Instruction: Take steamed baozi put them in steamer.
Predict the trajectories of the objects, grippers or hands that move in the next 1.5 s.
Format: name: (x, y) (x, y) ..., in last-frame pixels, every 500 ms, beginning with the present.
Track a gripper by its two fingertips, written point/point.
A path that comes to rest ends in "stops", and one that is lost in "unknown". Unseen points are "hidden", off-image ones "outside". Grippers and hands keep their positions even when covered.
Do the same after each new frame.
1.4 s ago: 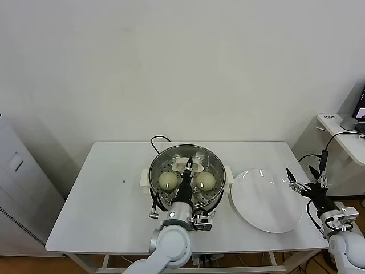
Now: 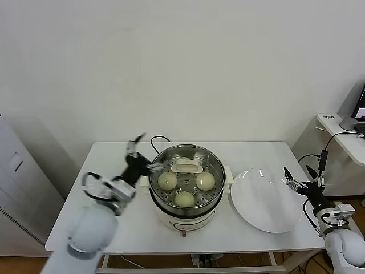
robot's left gripper: (151, 138)/(170, 155) (101, 151)/(123, 156) (92, 166)/(113, 169) (93, 176)/(114, 177)
robot's right gripper: (309, 167)/(288, 168) (308, 171)/(286, 172) (303, 174)/(282, 174) (297, 175)/(277, 175)

